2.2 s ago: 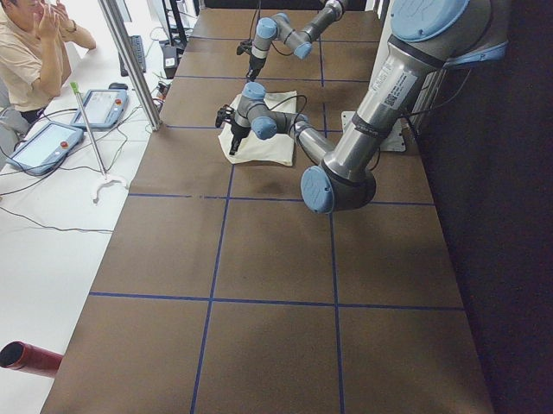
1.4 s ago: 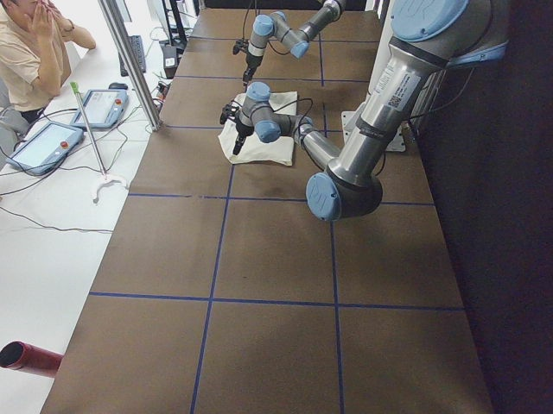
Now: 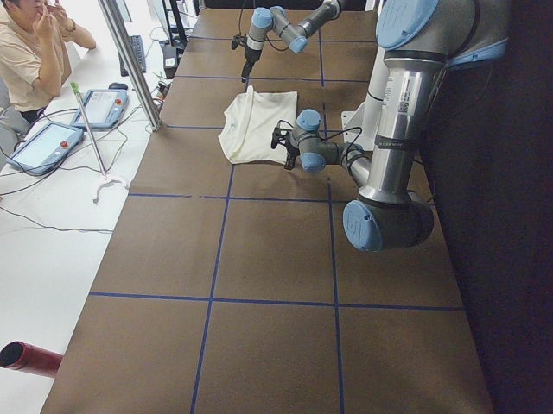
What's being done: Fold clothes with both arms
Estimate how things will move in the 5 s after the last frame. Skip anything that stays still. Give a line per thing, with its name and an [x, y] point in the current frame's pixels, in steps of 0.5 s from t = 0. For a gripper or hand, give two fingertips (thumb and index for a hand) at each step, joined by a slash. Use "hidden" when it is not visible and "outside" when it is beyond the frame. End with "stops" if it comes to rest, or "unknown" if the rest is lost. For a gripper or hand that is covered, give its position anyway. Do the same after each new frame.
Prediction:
cream shirt: [258, 128] [258, 128] [258, 128] [253, 134] [239, 143] [233, 147] [232, 148] [232, 148] [232, 148] [232, 147] [237, 143]
human hand on the left: [41, 13]/[45, 6] [49, 17]/[54, 11] [59, 22]/[65, 18] [42, 22]/[44, 16] [38, 22]/[41, 17] [37, 23]/[39, 17] [39, 21]/[40, 14] [41, 18]/[41, 10] [41, 18]/[41, 10] [41, 18]/[41, 11] [47, 19]/[49, 12]
human hand on the right: [54, 12]/[49, 6] [60, 15]/[59, 10] [68, 20]/[71, 15] stops
robot's left gripper: [288, 167]/[290, 155] [290, 165]/[291, 158] [289, 162]/[289, 162] [252, 176]/[253, 175] [195, 175]/[195, 175] [176, 175]/[178, 172] [180, 178]/[191, 164] stops
robot's right gripper: [244, 83]/[249, 73] [244, 83]/[249, 73] [244, 83]/[249, 73] [243, 83]/[249, 73] [243, 82]/[248, 73] [245, 84]/[250, 75] [245, 98]/[251, 90] [246, 114]/[251, 106] [251, 120]/[255, 113] [253, 122]/[257, 115] [255, 120]/[255, 119]

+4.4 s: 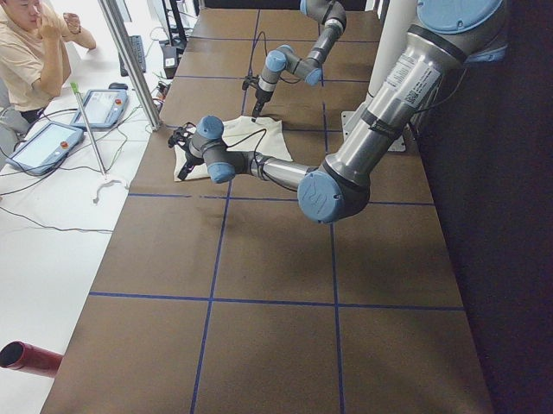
cream shirt: [232, 148] [237, 144] [242, 140] [247, 136] [249, 134] stops
human hand on the left: [41, 18]/[40, 11] [47, 19]/[48, 12] [52, 19]/[56, 13] [58, 20]/[64, 15] [53, 20]/[59, 15] [46, 21]/[53, 15] [44, 21]/[52, 16] stops
robot's right gripper: [253, 122]/[257, 115] [255, 120]/[255, 119] [255, 118]/[255, 117] [271, 110]/[271, 110] [281, 107]/[281, 106] [290, 107]/[289, 98] [304, 115]/[300, 104] [303, 116]/[299, 108] [304, 117]/[301, 111] stops

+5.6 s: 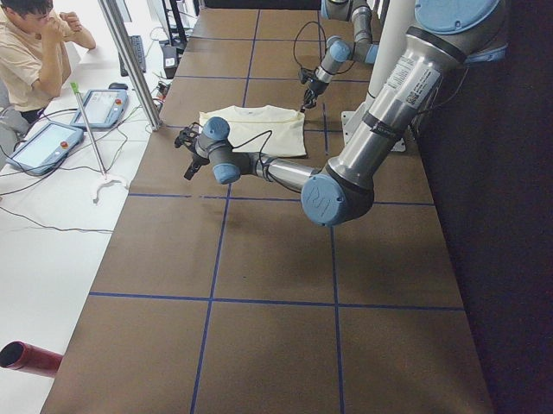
robot's left gripper: [189, 178]/[200, 162] [191, 179]/[203, 163] [193, 179]/[205, 163] [196, 176]/[207, 159] [225, 159]/[231, 140] [273, 154]/[271, 134] [295, 150]/[291, 137] [299, 154]/[295, 141] [307, 152]/[303, 139] [310, 152]/[307, 139] [307, 147]/[306, 145]
robot's right gripper: [301, 112]/[301, 112] [307, 108]/[307, 108] [308, 109]/[309, 104] [297, 103]/[298, 95] [291, 95]/[295, 92] [285, 89]/[290, 87] stops

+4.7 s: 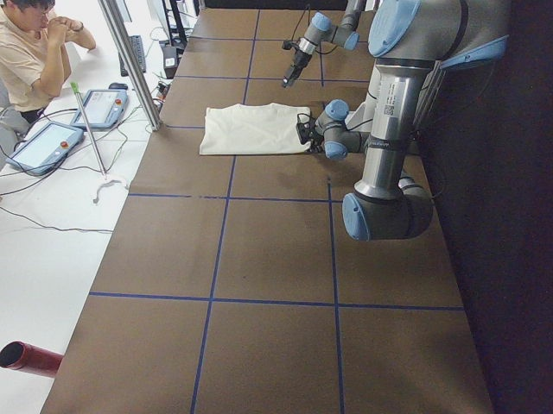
cream shirt: [257, 129] [257, 129] [257, 129] [257, 129] [257, 129] [257, 129] [257, 128] [260, 127] [269, 129] [278, 131] [277, 133]
human hand on the left: [52, 23]/[60, 20] [52, 25]/[61, 22] [53, 27]/[62, 24] [53, 28]/[62, 25] [52, 28]/[62, 26] [52, 28]/[61, 26] [52, 26]/[60, 23] [51, 25]/[57, 22] [47, 26]/[52, 22] [43, 27]/[47, 22] [42, 27]/[46, 22]
robot's left gripper: [309, 151]/[306, 140] [307, 146]/[306, 145] [307, 143]/[307, 143] [307, 142]/[307, 142] [307, 142]/[307, 142] [307, 142]/[307, 142] [307, 141]/[307, 140] [316, 117]/[316, 116] [327, 98]/[326, 97] [296, 108]/[296, 107] [272, 121]/[272, 120]
robot's right gripper: [283, 88]/[289, 86] [282, 91]/[289, 90] [283, 101]/[291, 97] [290, 109]/[298, 104] [295, 112]/[302, 106] [297, 111]/[299, 110] [298, 110]/[298, 110] [300, 92]/[301, 92] [307, 79]/[307, 79] [287, 87]/[288, 87] [267, 102]/[268, 102]

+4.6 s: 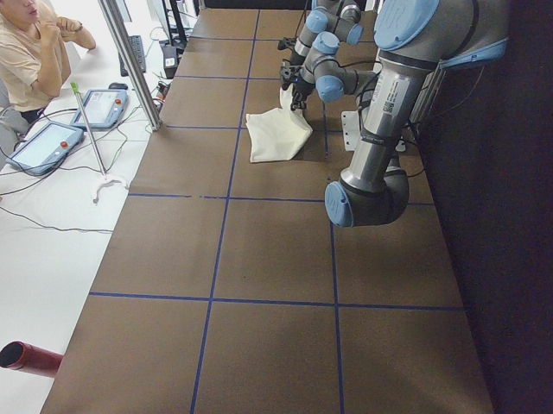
human hand on the left: [42, 27]/[47, 22] [42, 27]/[46, 22] [42, 27]/[46, 22] [41, 27]/[46, 22] [41, 27]/[46, 22] [41, 27]/[46, 22] [42, 25]/[46, 20] [42, 21]/[47, 15] [42, 17]/[47, 10] stops
human hand on the right: [60, 23]/[57, 19] [60, 23]/[57, 19] [60, 23]/[56, 19] [60, 23]/[56, 19] [60, 23]/[56, 19] [60, 23]/[56, 19] [60, 22]/[57, 17] [62, 18]/[60, 12] [64, 15]/[62, 7] stops
robot's left gripper: [290, 110]/[290, 109] [269, 124]/[269, 123] [260, 136]/[260, 136] [258, 138]/[258, 133] [253, 139]/[256, 122] stops
robot's right gripper: [283, 90]/[284, 90] [265, 104]/[266, 104] [261, 112]/[261, 112] [257, 113]/[262, 109] [263, 112]/[268, 103] [269, 123]/[272, 112] [263, 124]/[266, 113] [243, 118]/[248, 106] [240, 115]/[246, 104] [249, 119]/[254, 111] [251, 118]/[254, 113]

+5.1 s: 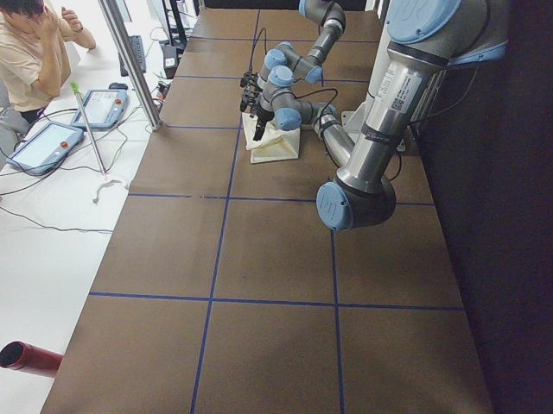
human hand on the left: [41, 16]/[46, 8] [37, 15]/[42, 6] [33, 15]/[38, 5] [31, 15]/[37, 5] stops
robot's left gripper: [255, 140]/[259, 123] [255, 141]/[259, 124] [255, 141]/[259, 124] [255, 141]/[259, 123] [255, 141]/[259, 124] [256, 141]/[259, 124] [256, 142]/[259, 125] [257, 144]/[260, 126] [277, 145]/[283, 126] [286, 144]/[297, 129] [281, 148]/[293, 132]
robot's right gripper: [252, 117]/[254, 114] [254, 117]/[259, 109] [259, 119]/[262, 114] [258, 118]/[261, 113] [257, 118]/[259, 113] [256, 115]/[256, 114] [251, 113]/[251, 113] [245, 114]/[249, 107] [240, 108]/[246, 97] stops

